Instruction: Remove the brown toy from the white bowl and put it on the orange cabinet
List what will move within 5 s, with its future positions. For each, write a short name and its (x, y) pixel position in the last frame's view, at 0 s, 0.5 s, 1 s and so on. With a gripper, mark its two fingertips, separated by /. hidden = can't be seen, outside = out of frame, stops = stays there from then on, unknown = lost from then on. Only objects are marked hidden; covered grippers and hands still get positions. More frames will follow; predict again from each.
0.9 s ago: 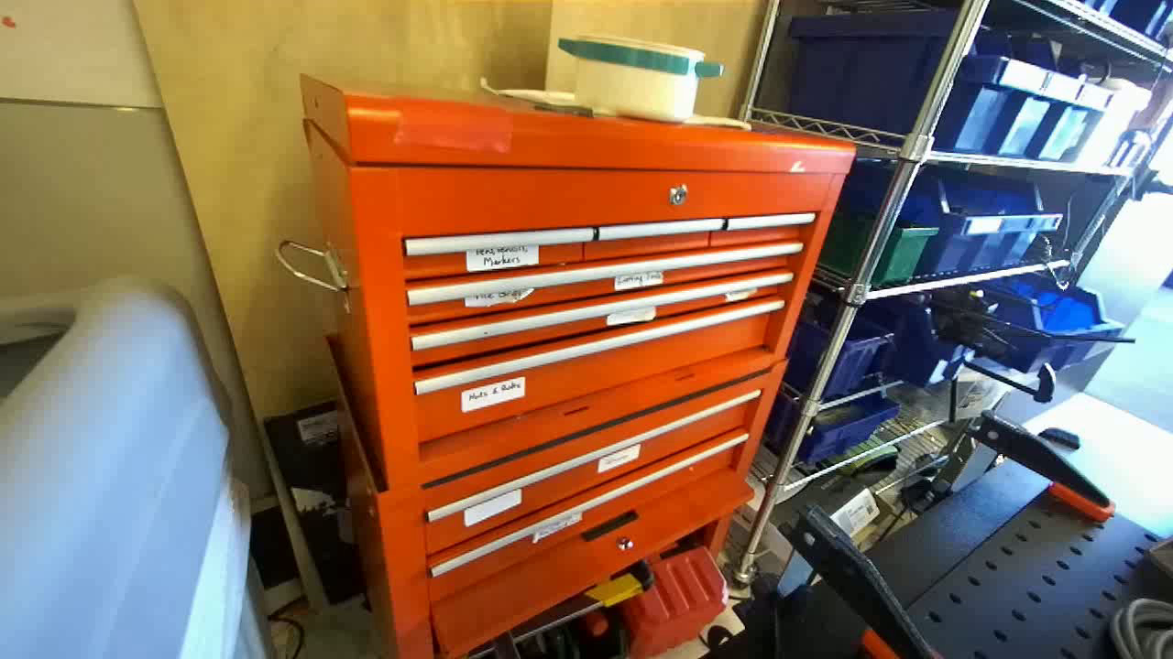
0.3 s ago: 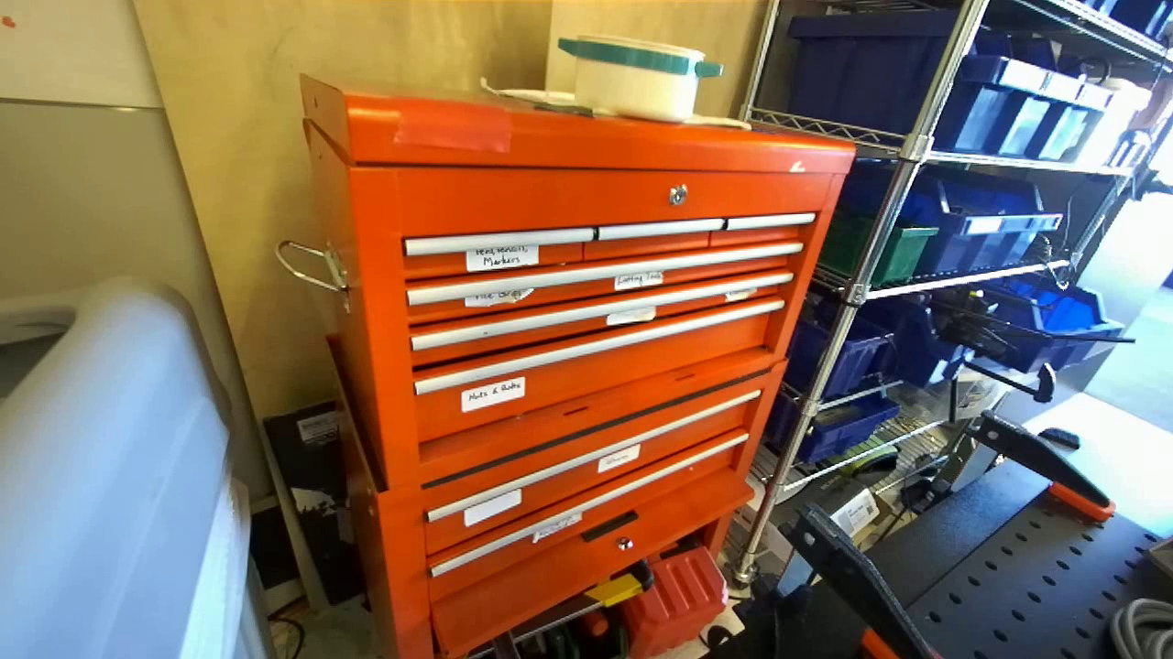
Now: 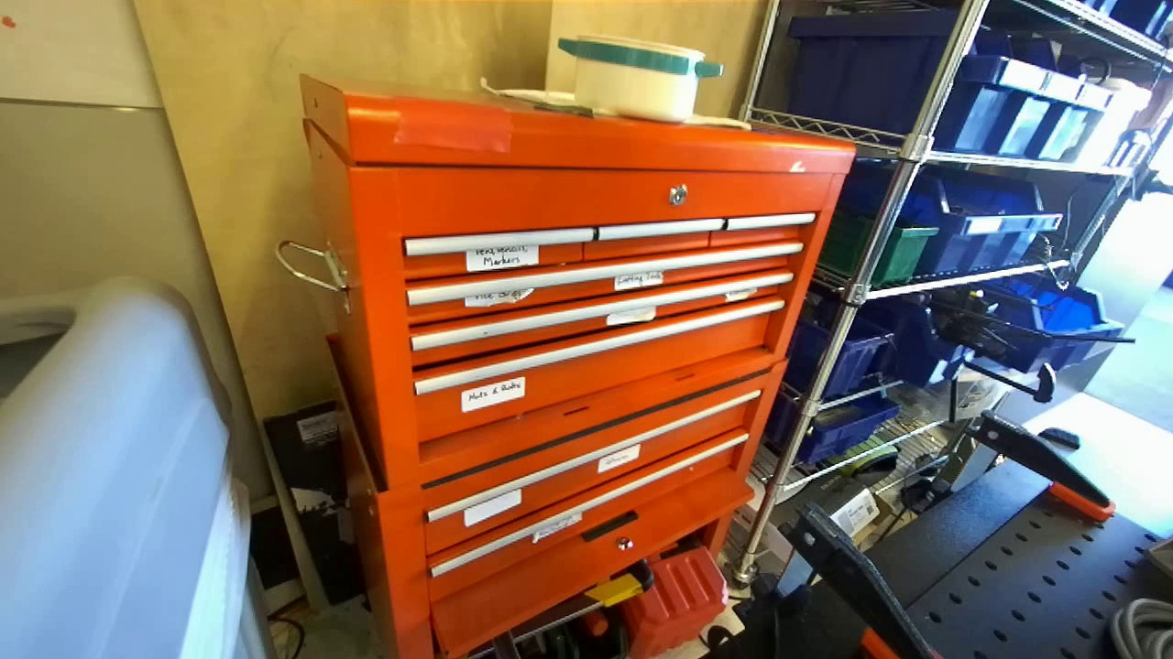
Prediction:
black robot gripper: outside outside outside outside (624, 3)/(709, 27) (610, 2)/(693, 27) (602, 8)/(682, 33) (598, 25)/(678, 49) (599, 54)/(671, 74) (617, 76)/(662, 87) (634, 78)/(660, 84)

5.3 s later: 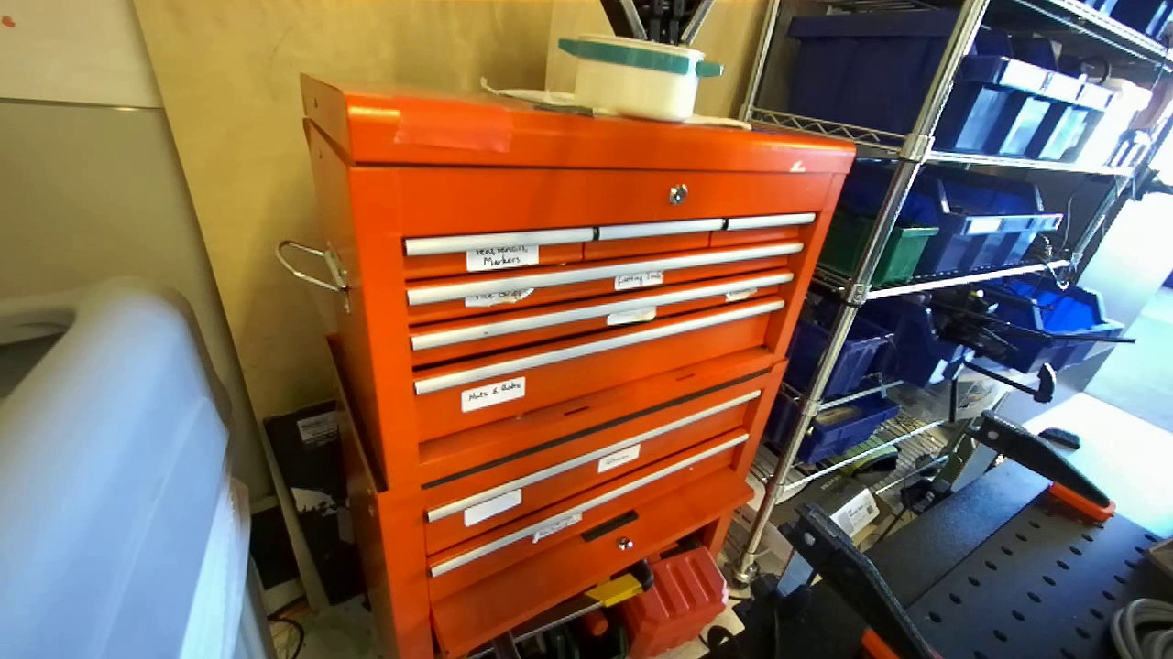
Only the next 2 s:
brown toy: hidden hidden (757, 13) (773, 107) (770, 112)
black robot gripper: (643, 70)/(663, 75) (695, 47)/(714, 52) (746, 24)/(764, 29) (756, 111)/(774, 119) (750, 104)/(783, 113)

